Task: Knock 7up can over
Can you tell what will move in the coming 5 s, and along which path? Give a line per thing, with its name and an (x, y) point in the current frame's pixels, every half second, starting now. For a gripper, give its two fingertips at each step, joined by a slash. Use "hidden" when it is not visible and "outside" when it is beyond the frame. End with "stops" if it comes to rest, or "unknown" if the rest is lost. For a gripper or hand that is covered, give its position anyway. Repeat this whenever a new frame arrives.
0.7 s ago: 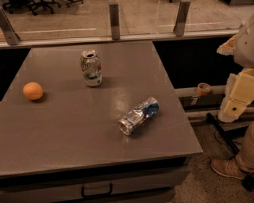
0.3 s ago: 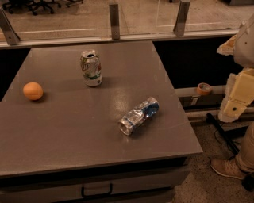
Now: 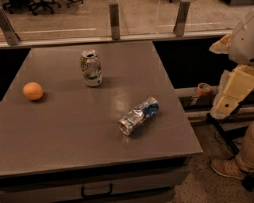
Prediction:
green and white 7up can: (91, 68) (91, 68) (91, 68) (91, 68) (91, 68) (91, 68) (91, 68) (91, 68) (91, 68) (90, 67) (89, 63)
robot gripper with yellow fingers: (216, 115)/(211, 49) (183, 111)/(184, 50) (143, 104)/(156, 48) (111, 95)/(137, 43) (104, 95)/(132, 46) (91, 102)/(120, 58) (79, 104)/(108, 64) (74, 100)/(101, 64) (76, 96)/(99, 60) (78, 88)/(96, 59) (80, 79)/(91, 58)

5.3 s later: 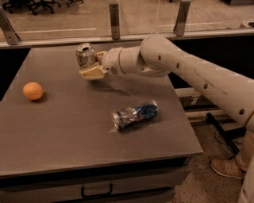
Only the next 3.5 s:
green and white 7up can: (88, 61) (83, 49) (84, 53) (89, 62) (95, 74) (98, 80) (97, 85) (97, 87)
robot gripper with yellow fingers: (81, 74)/(87, 58) (80, 64)/(84, 48) (86, 68)/(86, 52) (95, 75)/(91, 60) (105, 85)/(96, 70) (109, 91)/(98, 76) (114, 93)/(96, 68) (119, 92)/(94, 59)

